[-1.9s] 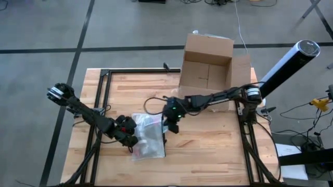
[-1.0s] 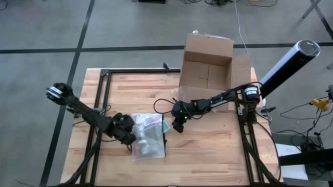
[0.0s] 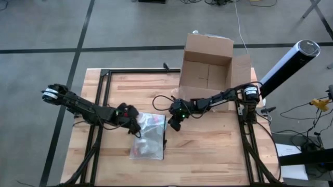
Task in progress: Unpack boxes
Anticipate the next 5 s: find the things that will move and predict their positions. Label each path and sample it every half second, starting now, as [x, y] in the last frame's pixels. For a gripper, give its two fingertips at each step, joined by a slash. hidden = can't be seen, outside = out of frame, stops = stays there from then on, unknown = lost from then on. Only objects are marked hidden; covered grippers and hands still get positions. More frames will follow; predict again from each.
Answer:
robot's left gripper: [137, 117]/[137, 117] [139, 118]/[139, 118] [140, 116]/[140, 116] [143, 127]/[143, 127] [151, 153]/[151, 153] [155, 158]/[154, 165] [155, 152]/[154, 162] [155, 152]/[154, 161] [156, 152]/[155, 160] [153, 158]/[153, 166] [156, 155]/[156, 163]
robot's right gripper: [168, 122]/[168, 122] [166, 123]/[166, 123] [169, 125]/[169, 125] [171, 139]/[171, 139] [170, 148]/[170, 148] [167, 150]/[166, 145] [161, 154]/[160, 148] [161, 155]/[160, 150] [161, 151]/[161, 151] [163, 151]/[163, 151] [159, 153]/[159, 153]

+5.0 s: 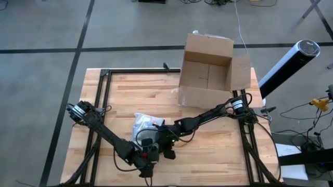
robot's left gripper: [156, 155]/[156, 163] [152, 159]/[152, 166] [152, 158]/[152, 167] [152, 159]/[153, 167] [152, 158]/[152, 167] [151, 157]/[151, 166] [150, 153]/[150, 163] [151, 153]/[152, 165] [154, 152]/[154, 163] [154, 154]/[154, 155] [154, 157]/[154, 157]
robot's right gripper: [159, 153]/[159, 153] [161, 149]/[161, 149] [160, 155]/[159, 148] [158, 155]/[158, 150] [160, 153]/[160, 150] [163, 151]/[163, 151] [164, 150]/[164, 150] [162, 151]/[162, 151] [162, 151]/[162, 151] [163, 151]/[163, 151] [166, 148]/[166, 148]

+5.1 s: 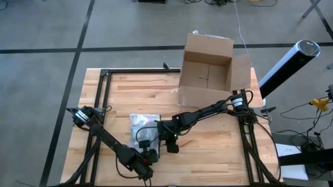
clear plastic zipper pouch: [144, 137] [145, 141] [147, 141] [148, 140] [148, 140] [148, 137] [149, 137] [151, 141] [150, 145] [150, 144] [149, 143]
robot's left gripper: [153, 158]/[153, 158] [150, 166]/[150, 166] [147, 169]/[147, 169] [157, 161]/[156, 163] [165, 153]/[164, 166] [161, 144]/[161, 155] [161, 153]/[161, 153] [159, 160]/[159, 160] [153, 164]/[153, 164] [152, 160]/[152, 160] [152, 157]/[152, 157]
robot's right gripper: [166, 146]/[166, 146] [166, 136]/[166, 136] [169, 131]/[169, 131] [168, 131]/[168, 131] [168, 131]/[168, 131] [169, 131]/[169, 131] [169, 130]/[169, 130] [169, 124]/[169, 124] [173, 115]/[173, 115] [174, 126]/[174, 126] [175, 130]/[175, 130]

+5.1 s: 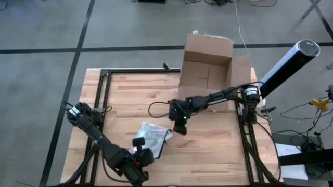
clear plastic zipper pouch: [149, 142] [151, 146] [151, 146] [151, 146] [151, 146] [149, 147] [147, 149] [144, 150] stops
robot's left gripper: [151, 156]/[151, 156] [149, 154]/[149, 154] [150, 153]/[150, 153] [150, 153]/[150, 153] [151, 150]/[151, 150] [152, 150]/[152, 150] [152, 150]/[152, 150] [152, 150]/[152, 150] [148, 144]/[148, 144] [142, 142]/[142, 142] [131, 141]/[131, 141]
robot's right gripper: [174, 131]/[174, 131] [169, 131]/[169, 127] [171, 131]/[170, 125] [169, 129]/[168, 124] [167, 129]/[166, 125] [168, 131]/[168, 131] [169, 138]/[169, 138] [163, 137]/[163, 137] [168, 138]/[168, 138] [170, 143]/[170, 143] [171, 140]/[171, 140]

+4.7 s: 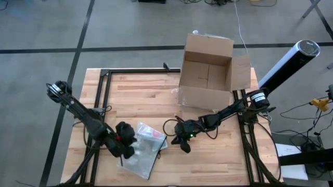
clear plastic zipper pouch: [143, 150] [143, 150] [142, 151] [140, 152] [139, 150] [139, 147] stops
robot's left gripper: [137, 140]/[137, 140] [131, 140]/[131, 140] [130, 145]/[130, 145] [131, 151]/[131, 151] [130, 150]/[130, 150] [126, 140]/[126, 140] [124, 121]/[124, 121] [137, 121]/[137, 121] [142, 121]/[142, 121] [145, 125]/[145, 125] [144, 124]/[144, 124]
robot's right gripper: [171, 144]/[171, 144] [171, 142]/[171, 142] [165, 147]/[165, 147] [159, 146]/[159, 146] [157, 138]/[157, 138] [159, 137]/[159, 137] [161, 138]/[161, 138] [160, 139]/[160, 139] [160, 141]/[160, 141] [157, 138]/[157, 138] [154, 134]/[154, 134]

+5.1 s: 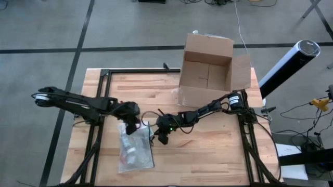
clear plastic zipper pouch: [136, 146] [136, 146] [135, 145] [136, 144] [136, 143] [134, 142] [136, 143] [136, 144] [136, 142] [135, 140] [134, 138]
robot's left gripper: [141, 123]/[141, 123] [122, 128]/[122, 128] [120, 133]/[120, 133] [122, 131]/[122, 131] [119, 130]/[119, 130] [125, 127]/[125, 127] [138, 126]/[138, 126] [140, 126]/[140, 126] [141, 125]/[141, 125] [140, 117]/[140, 117] [141, 133]/[141, 133]

